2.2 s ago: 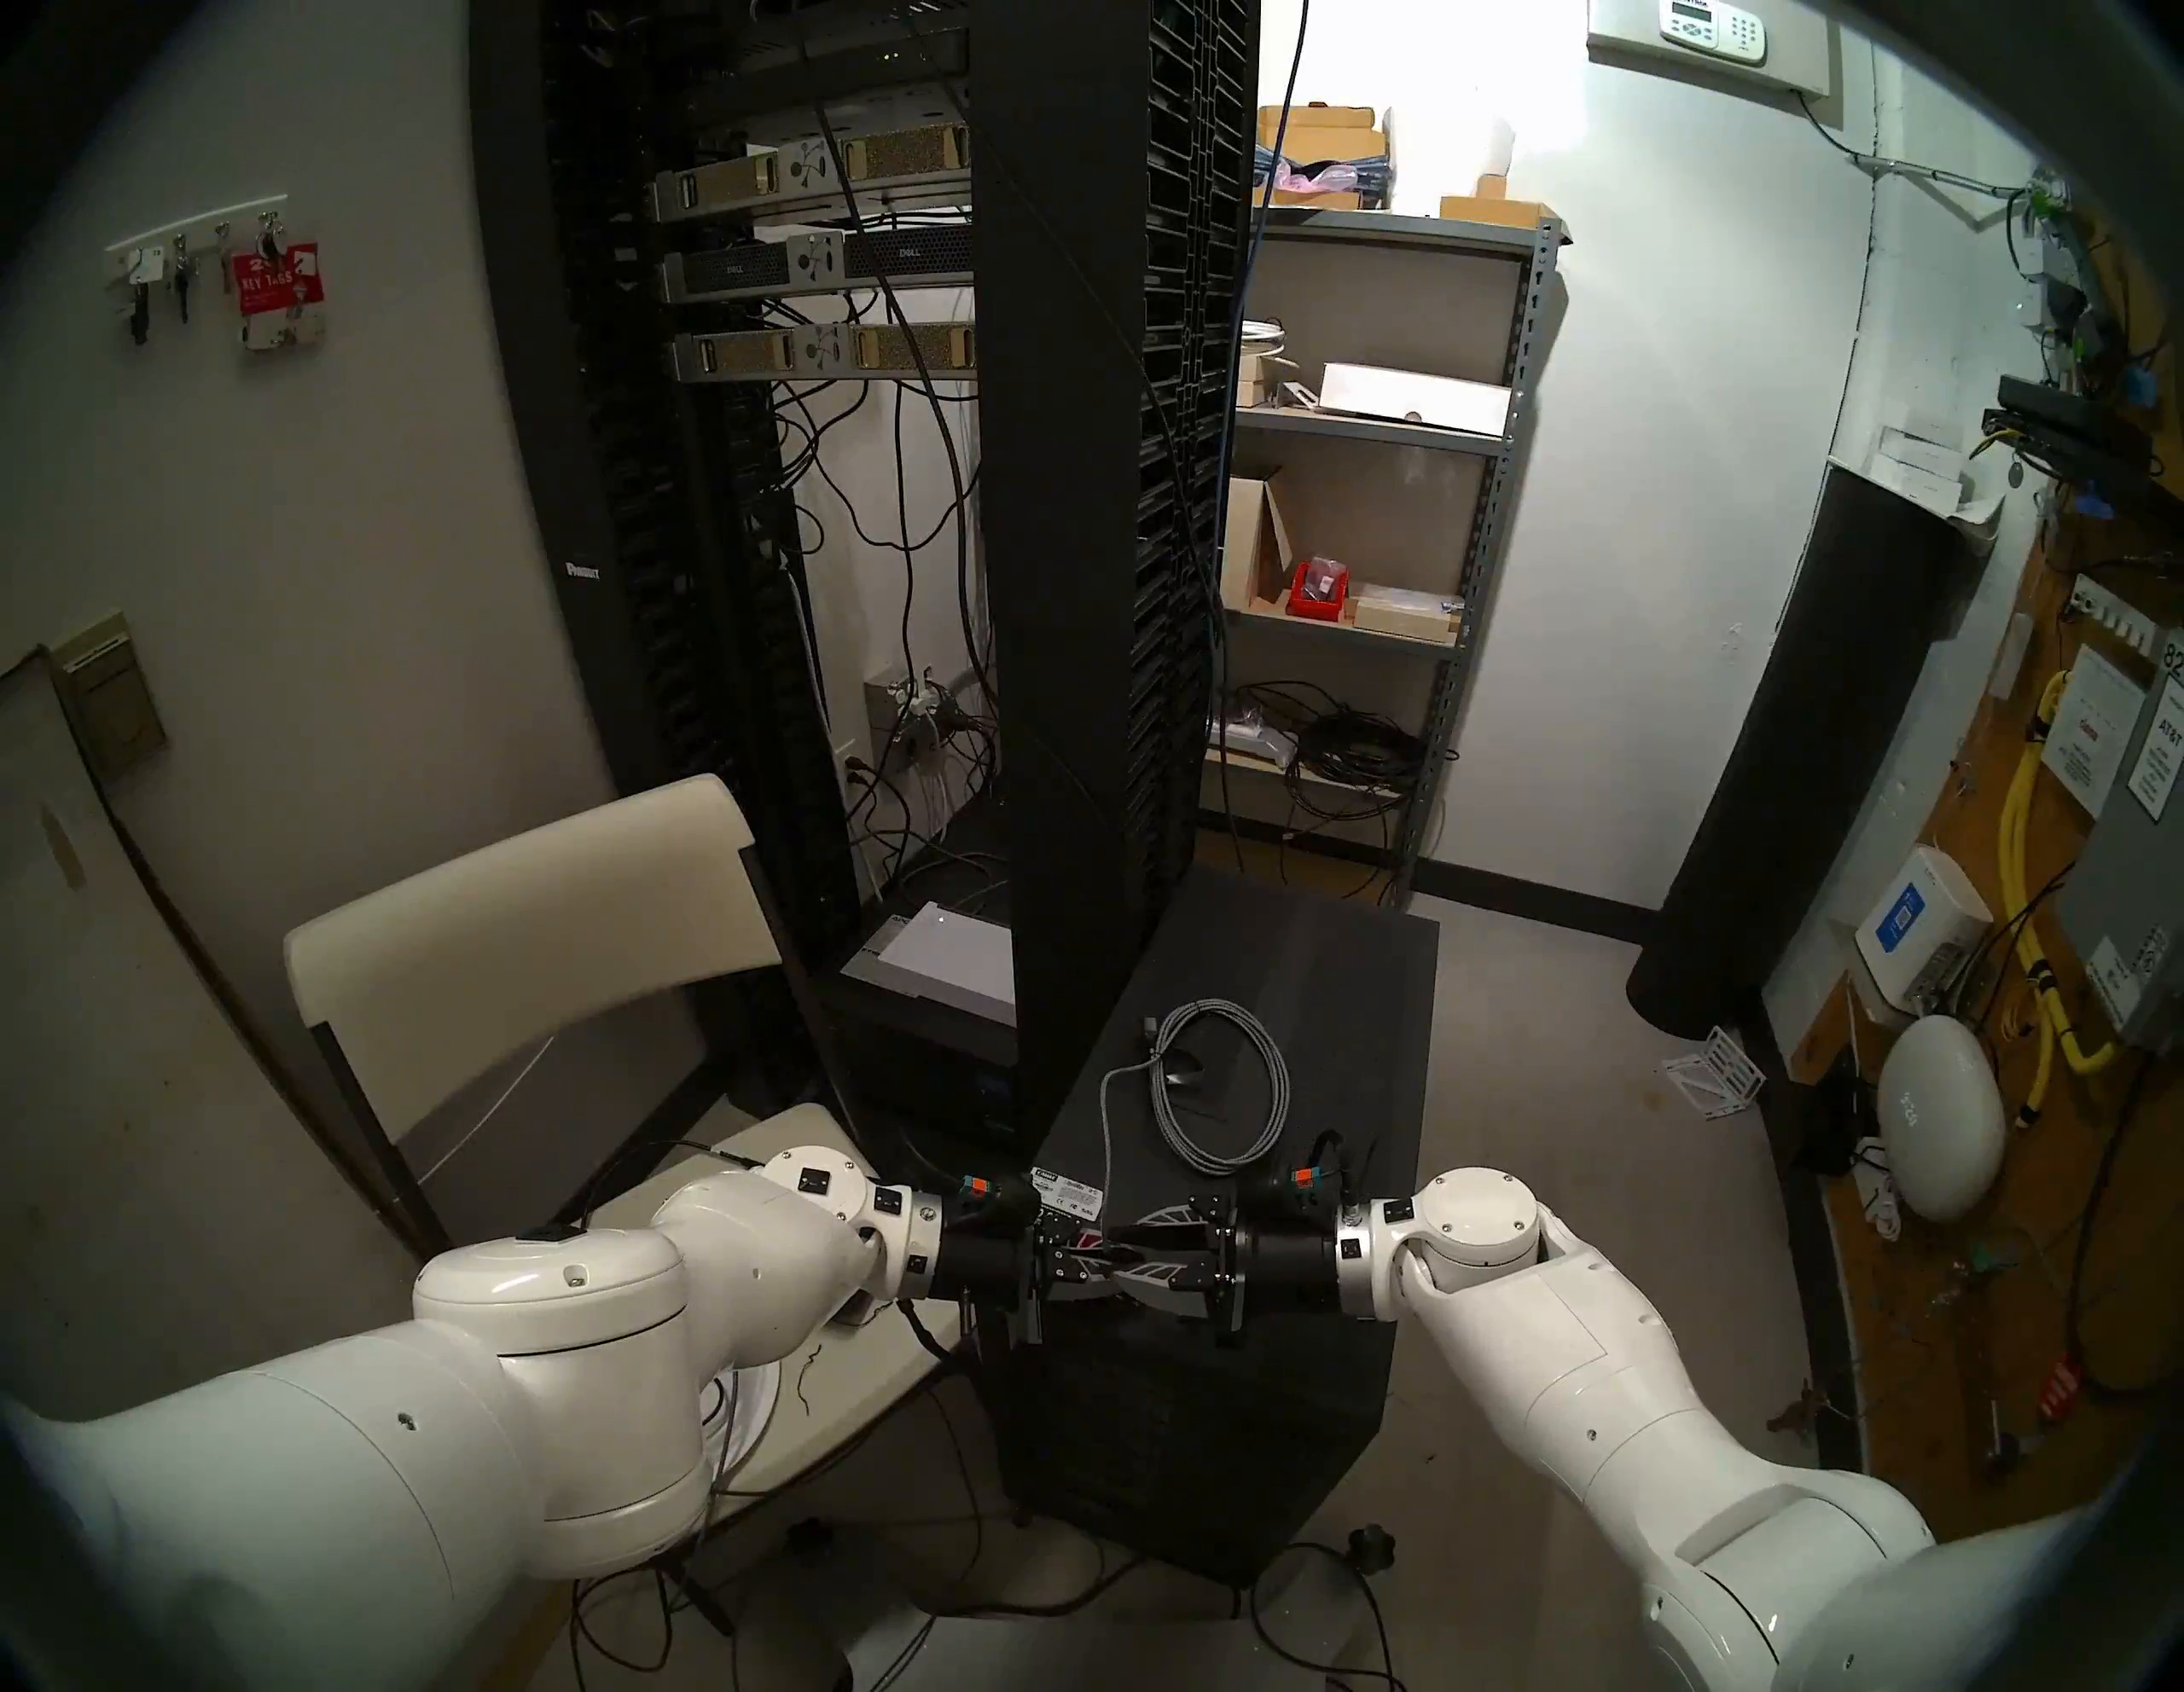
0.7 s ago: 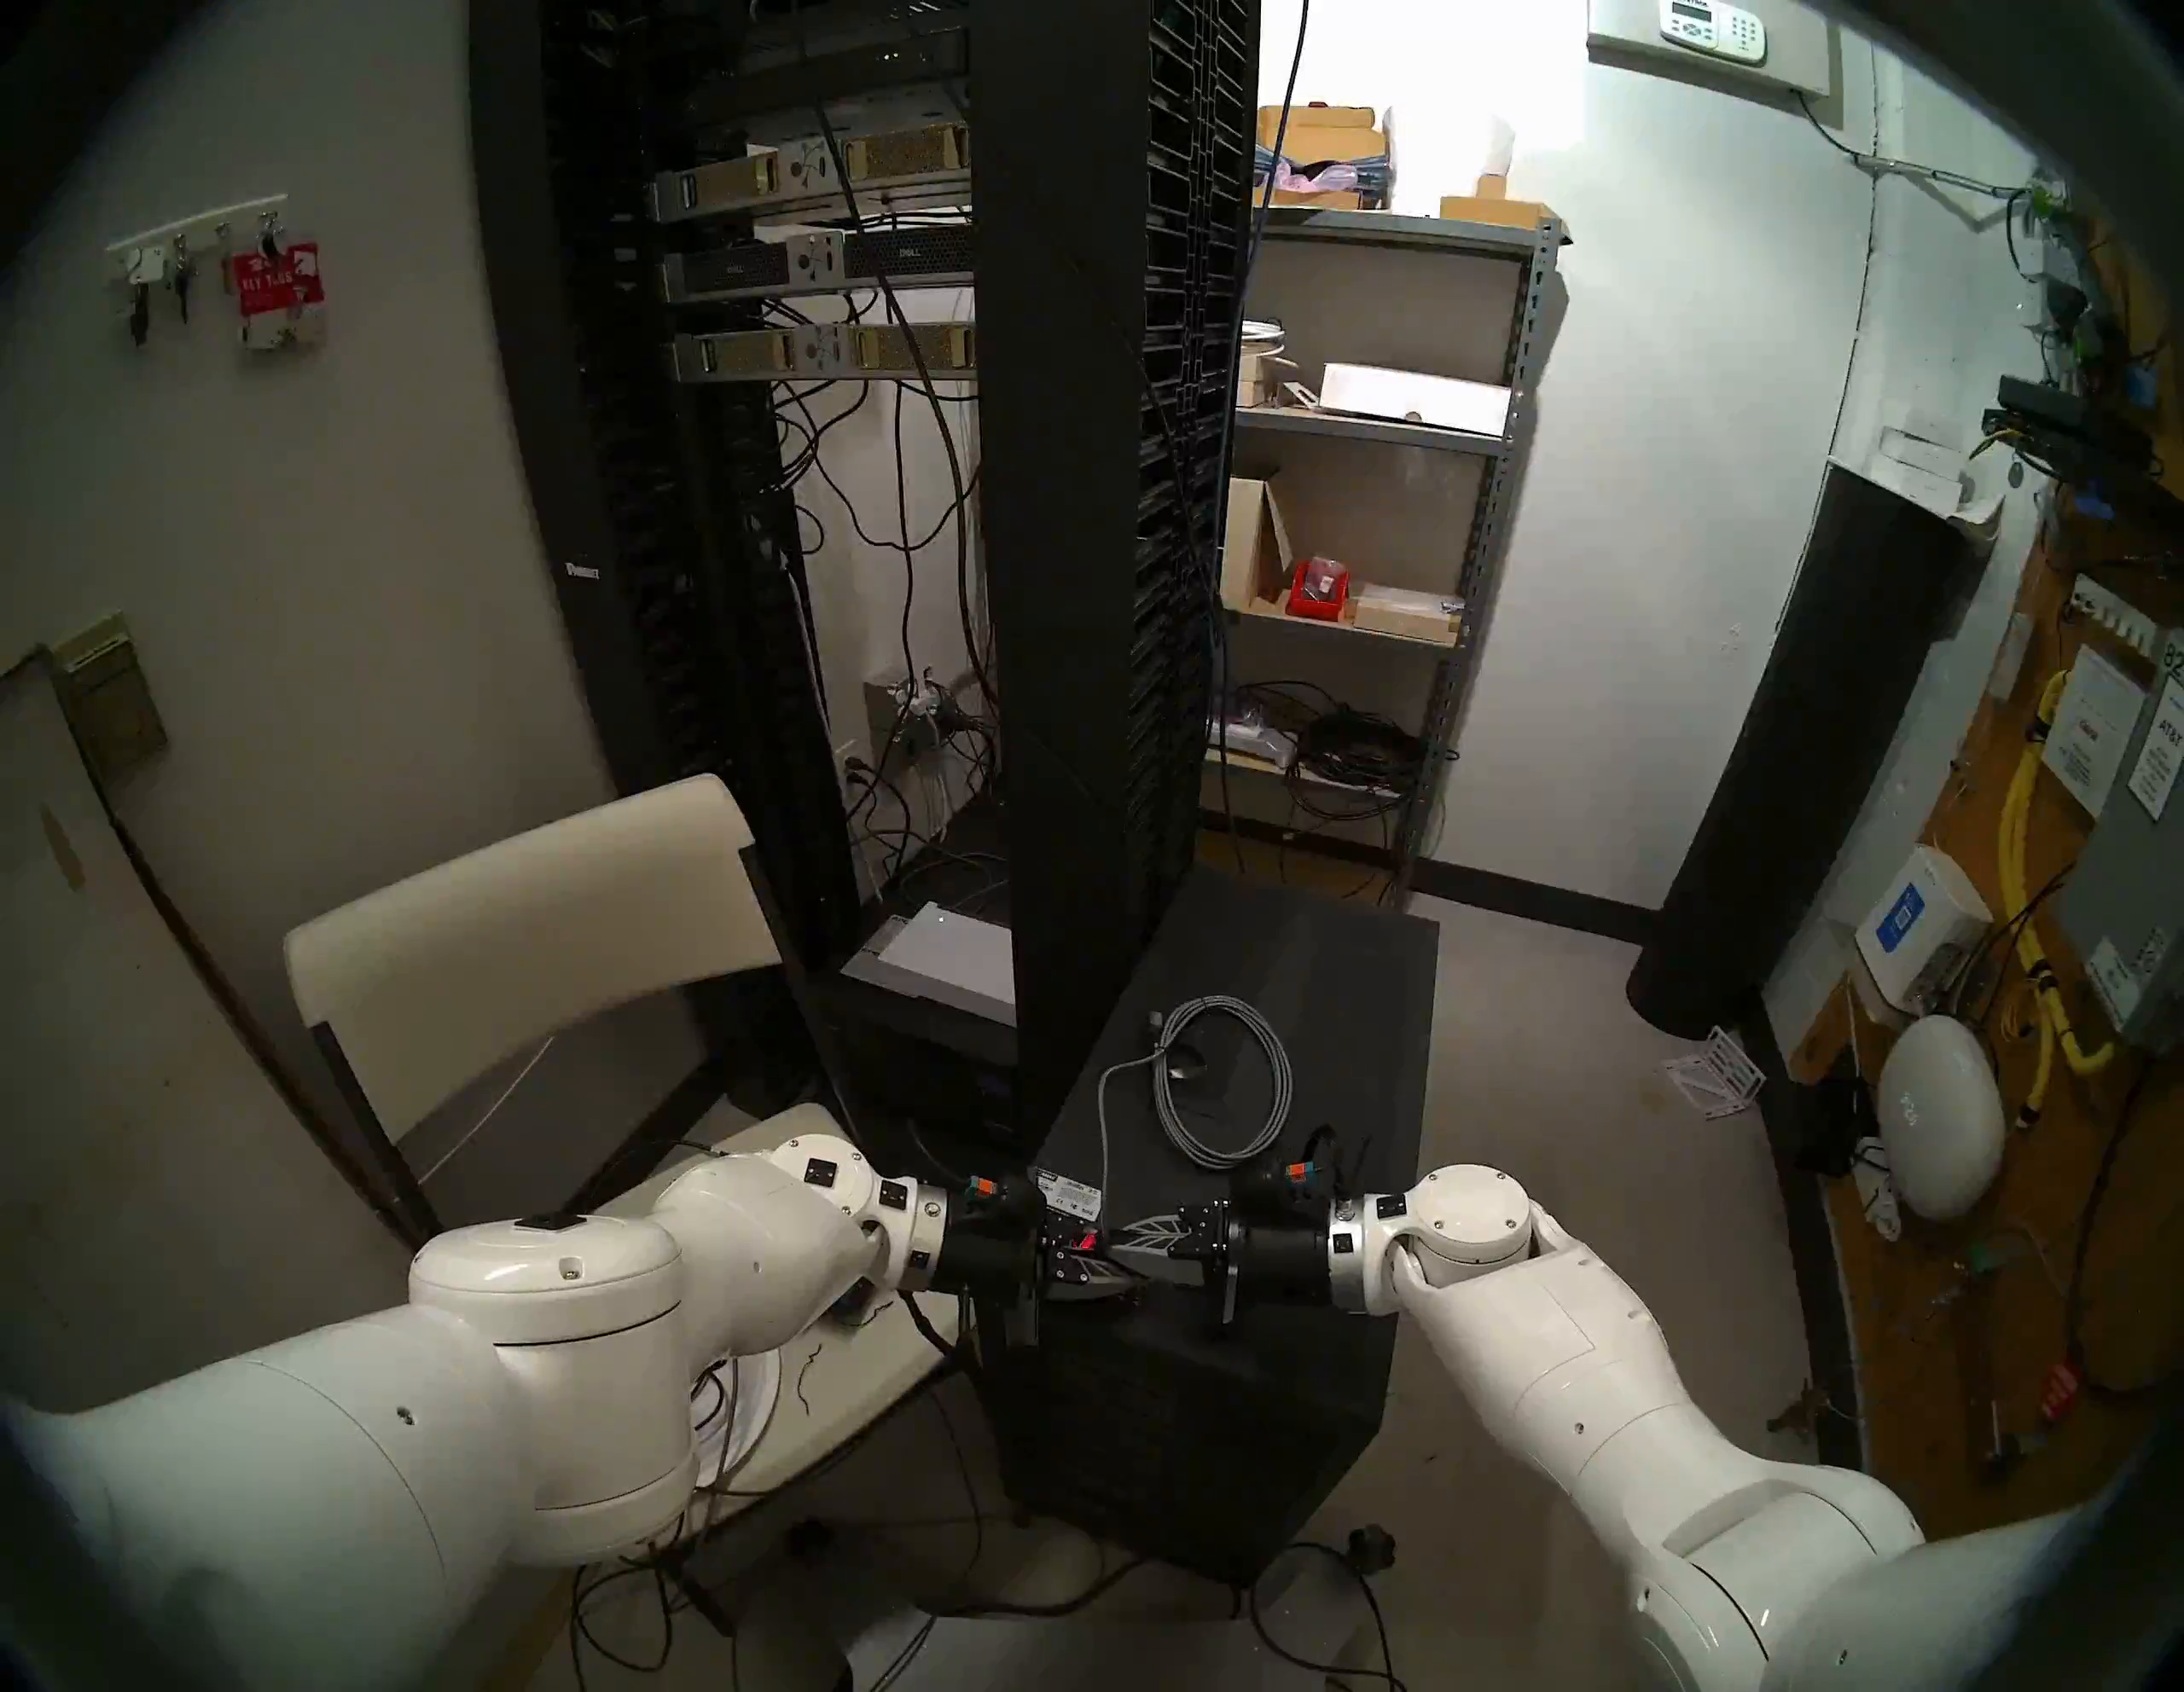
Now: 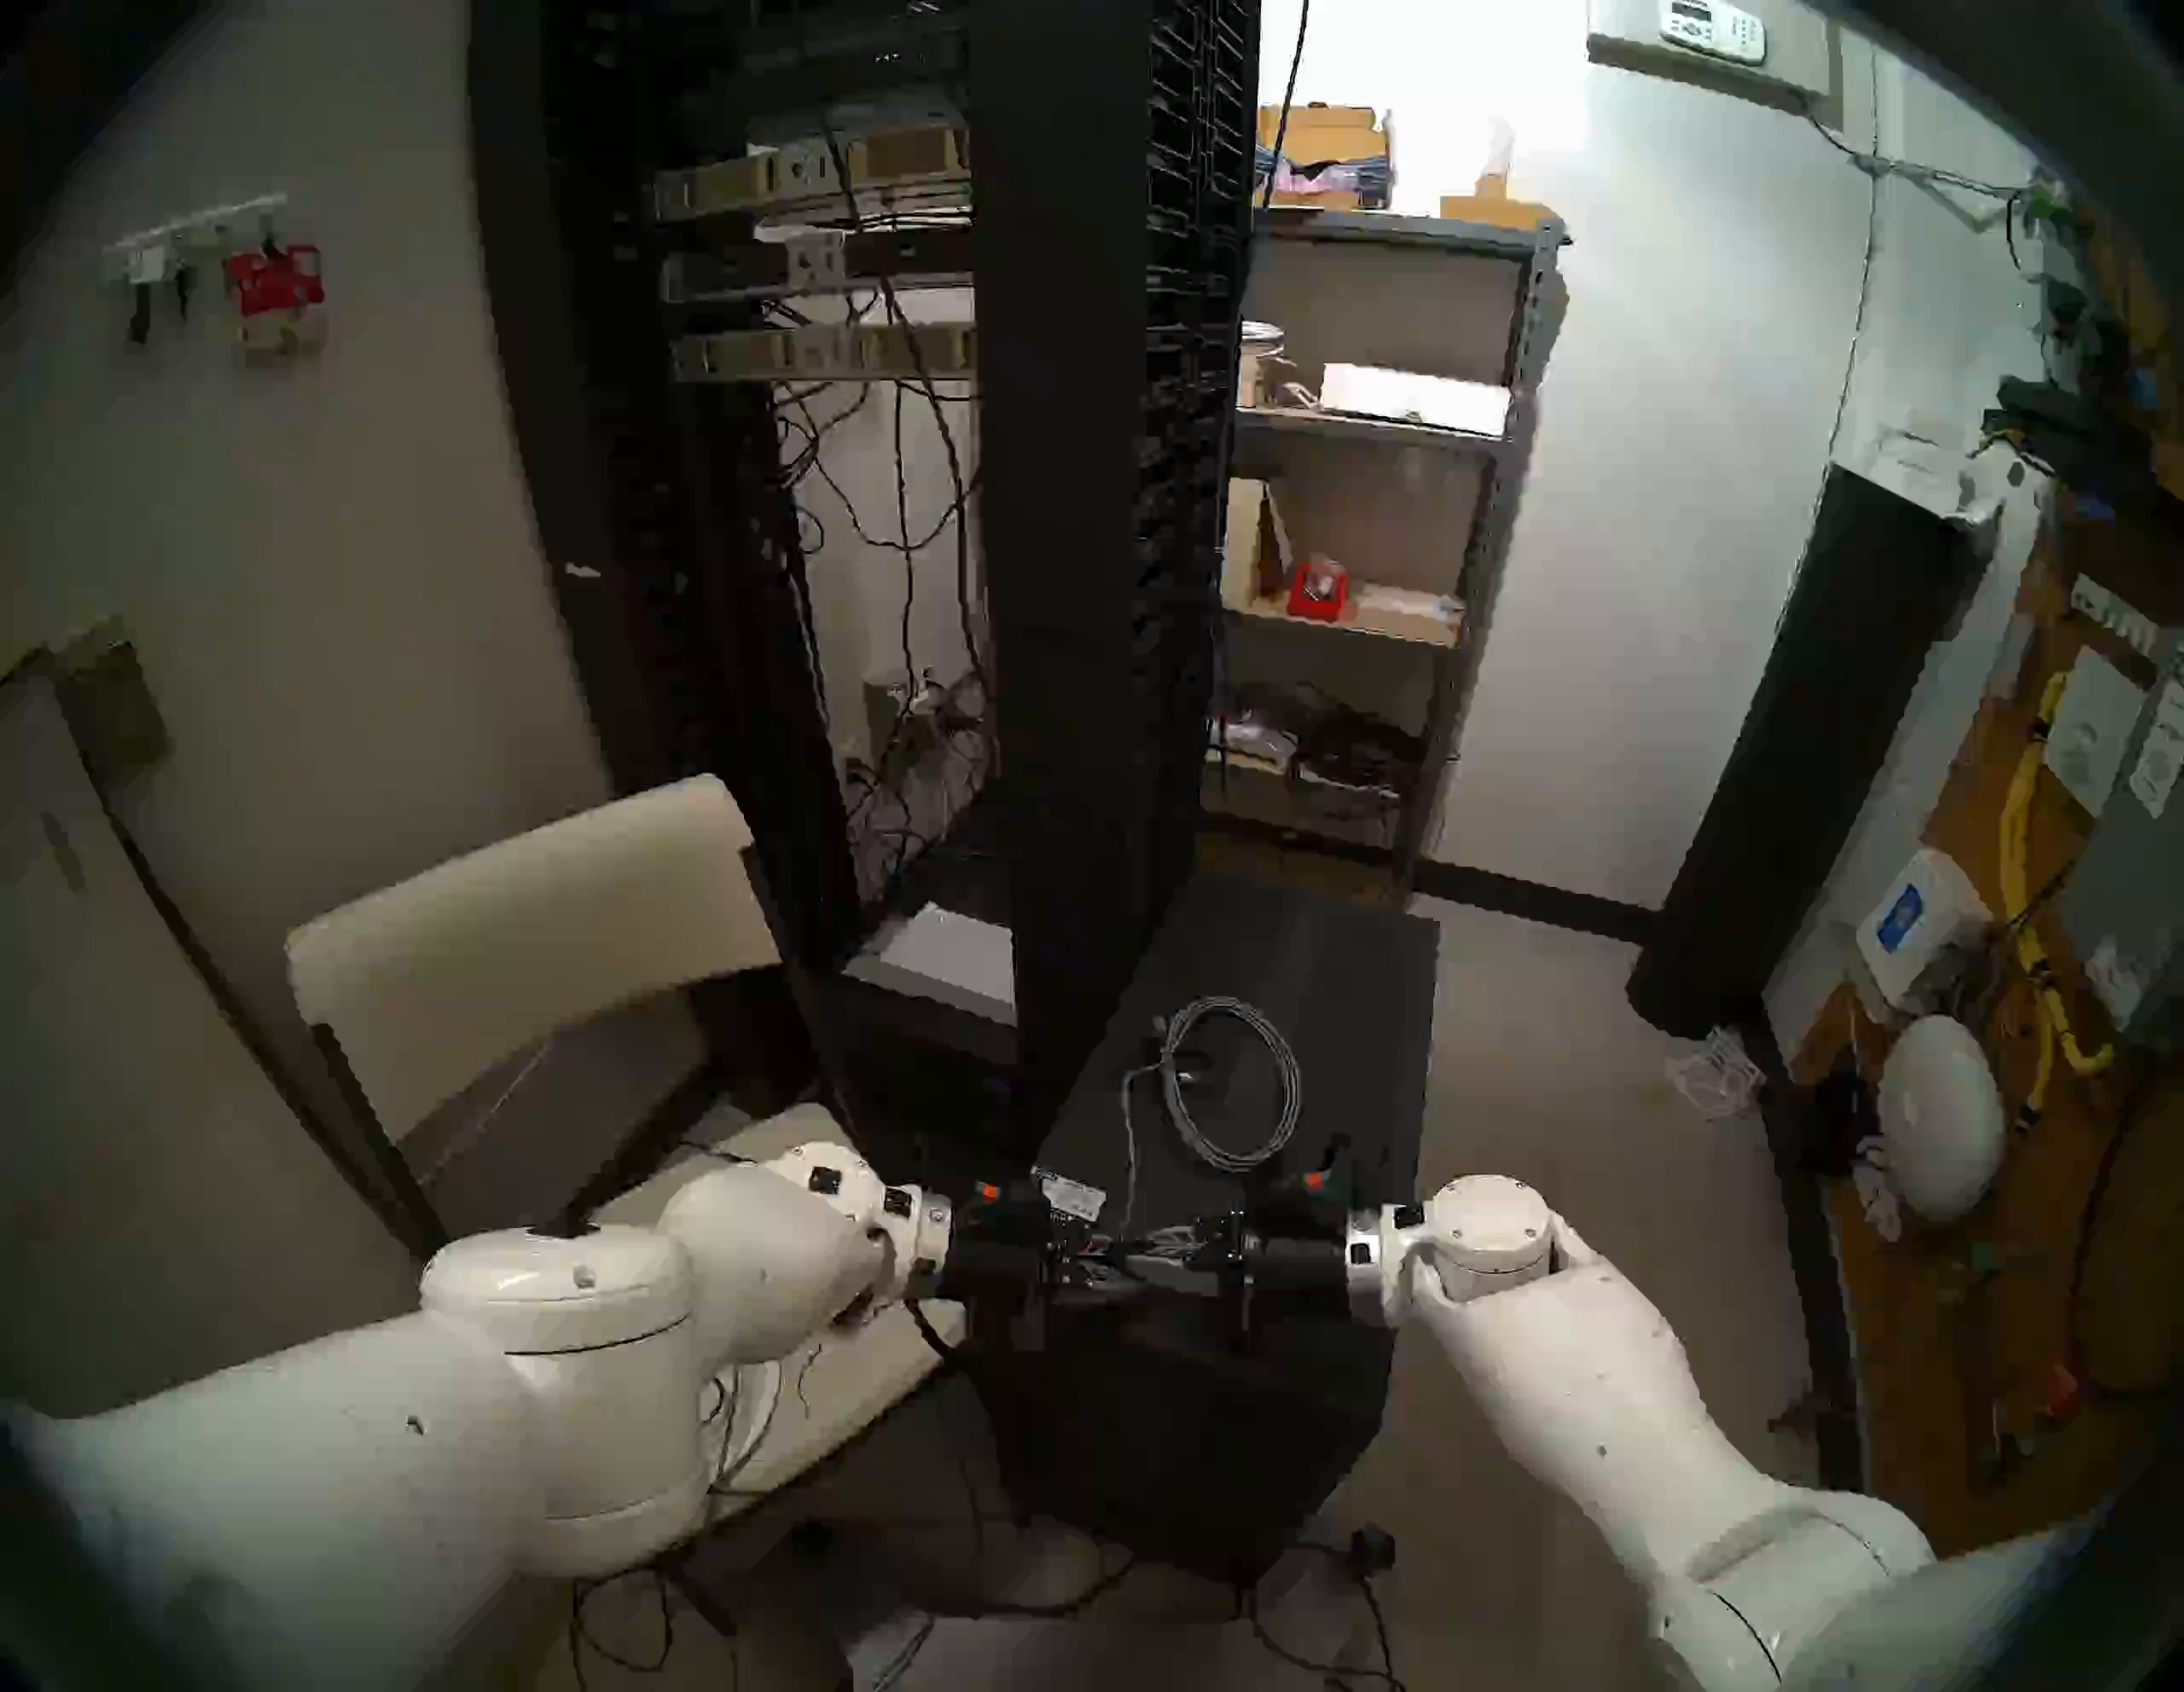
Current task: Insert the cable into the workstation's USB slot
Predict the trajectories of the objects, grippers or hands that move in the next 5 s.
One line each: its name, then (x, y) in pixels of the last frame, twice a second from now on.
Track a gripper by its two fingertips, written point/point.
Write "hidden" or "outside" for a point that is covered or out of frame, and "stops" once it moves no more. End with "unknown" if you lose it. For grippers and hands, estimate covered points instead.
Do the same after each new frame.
robot's left gripper: (1148, 1266)/(1149, 1275) (1147, 1265)/(1149, 1273) (1148, 1267)/(1149, 1275) (1133, 1250)/(1139, 1321) (1112, 1220)/(1118, 1303) (1071, 1116)/(1083, 1190) (1065, 1059)/(1087, 1125) stops
robot's right gripper: (1119, 1249)/(1118, 1252) (1117, 1249)/(1115, 1251) (1119, 1253)/(1118, 1256) (1121, 1260)/(1120, 1263) (1125, 1261)/(1125, 1264) (1128, 1264)/(1127, 1267) (1120, 1264)/(1119, 1266) (1137, 1278)/(1136, 1280) (1136, 1331)/(1135, 1334) (1134, 1337)/(1133, 1340) (1164, 1289)/(1163, 1292)

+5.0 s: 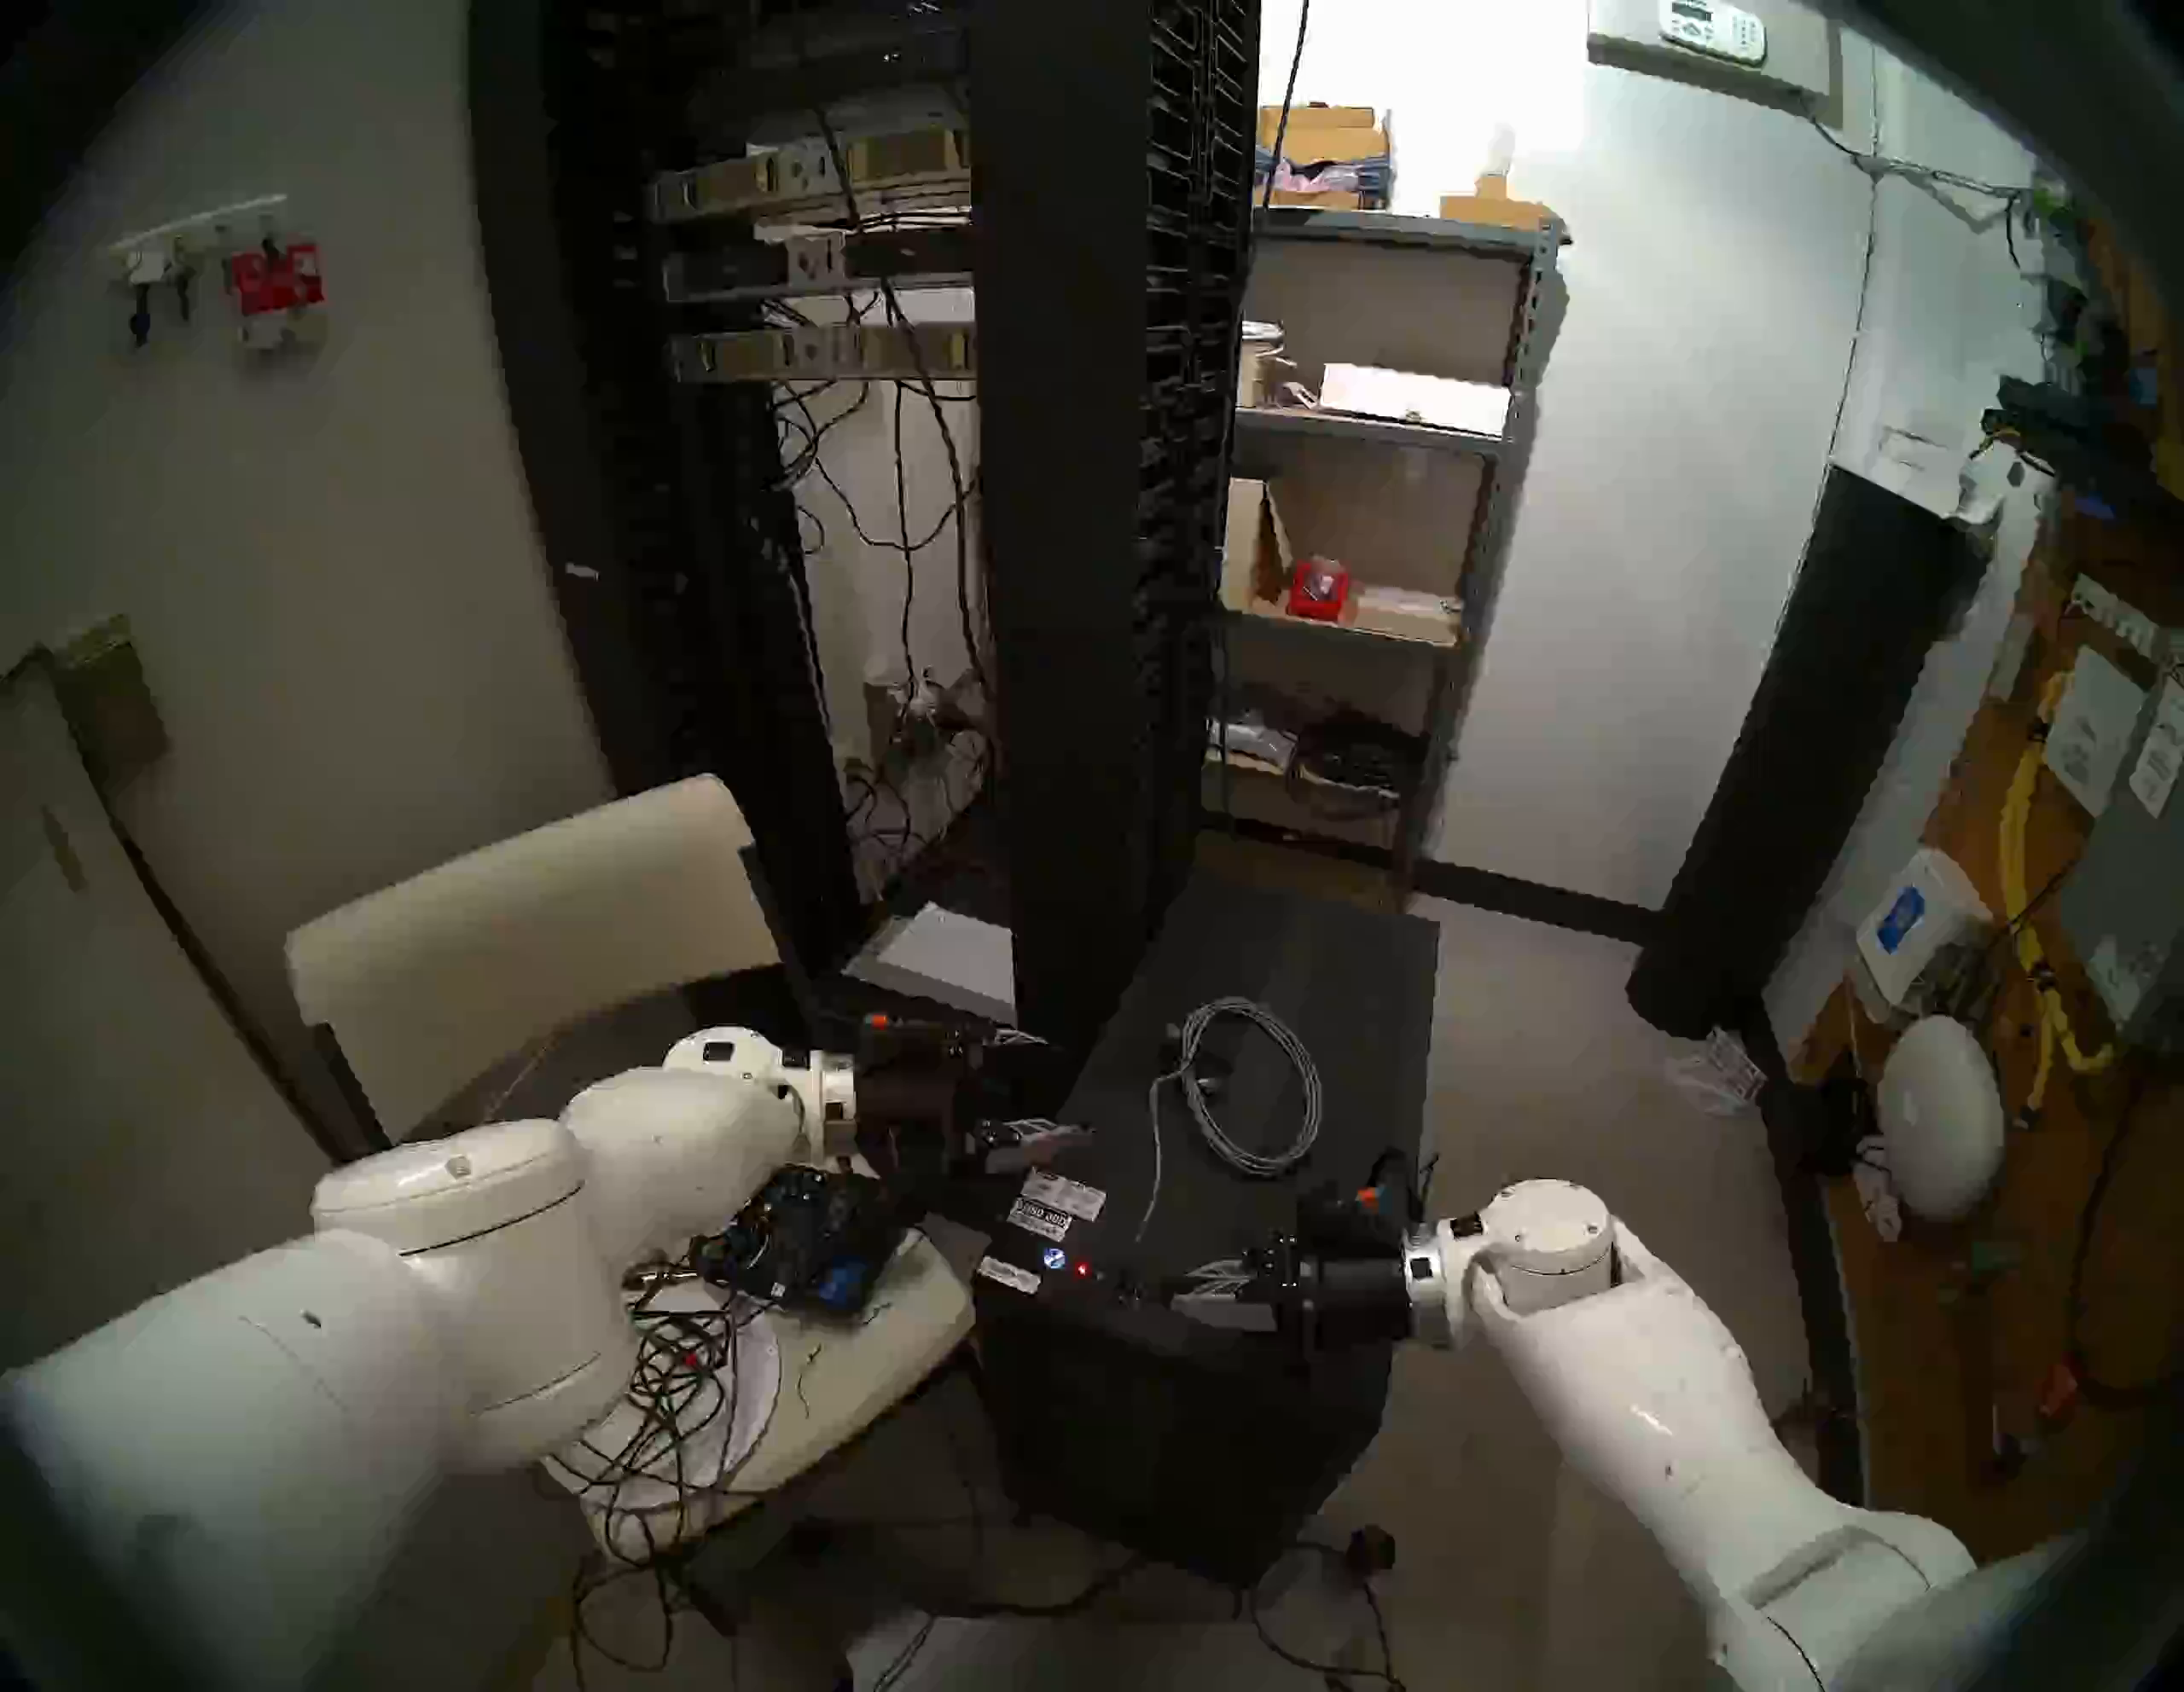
robot's right gripper: (1164, 1289)/(1163, 1292) (1171, 1275)/(1165, 1292) (1159, 1263)/(1145, 1306) (1154, 1234)/(1131, 1296) (1135, 1226)/(1115, 1282) (1111, 1245)/(1100, 1280) (1106, 1248)/(1100, 1267) (1106, 1263)/(1105, 1266) stops

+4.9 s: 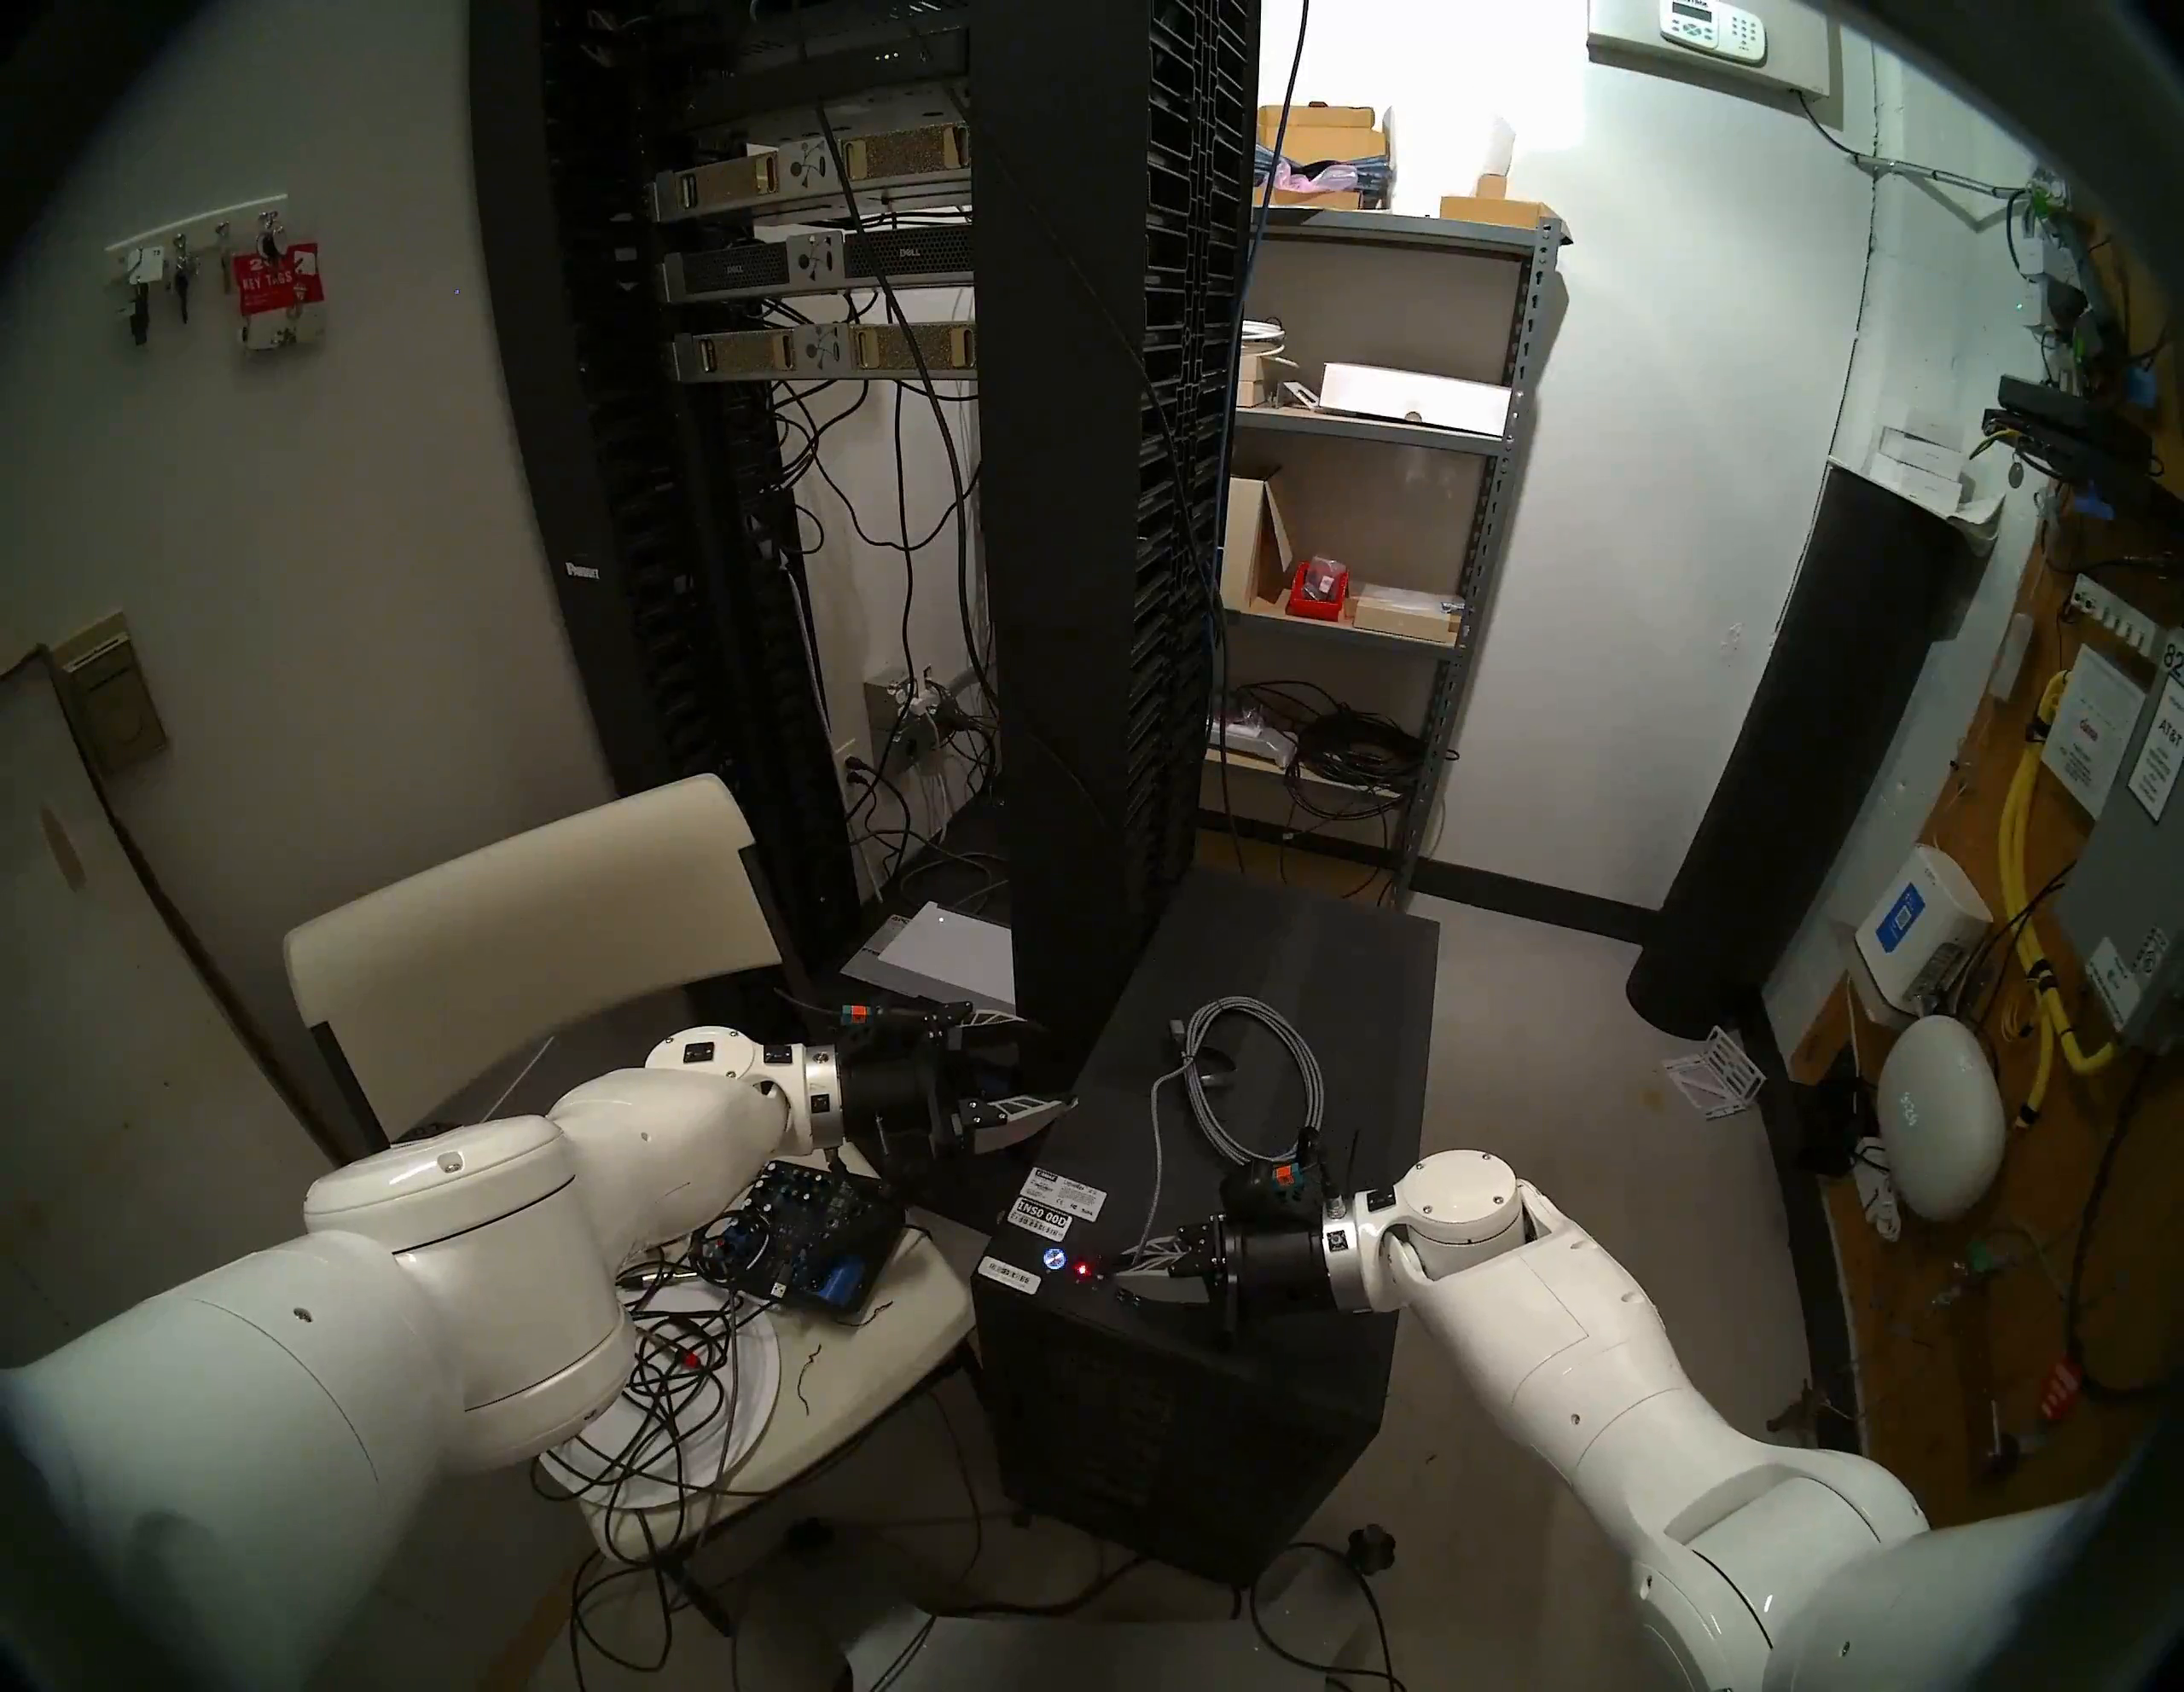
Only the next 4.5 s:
robot's left gripper: (1042, 1029)/(1068, 1092) (1047, 1030)/(1073, 1093) (1044, 1030)/(1071, 1093) (1041, 1031)/(1068, 1092) (1040, 1052)/(1060, 1111) (1051, 1079)/(1068, 1135) (1057, 1088)/(1081, 1140) (1043, 1090)/(1073, 1143) (1029, 1087)/(1062, 1141) (1025, 1086)/(1058, 1140)
robot's right gripper: (1108, 1267)/(1107, 1270) (1112, 1268)/(1107, 1289) (1130, 1248)/(1110, 1322) (1180, 1224)/(1157, 1296) (1202, 1215)/(1176, 1287) (1225, 1199)/(1196, 1271) stops

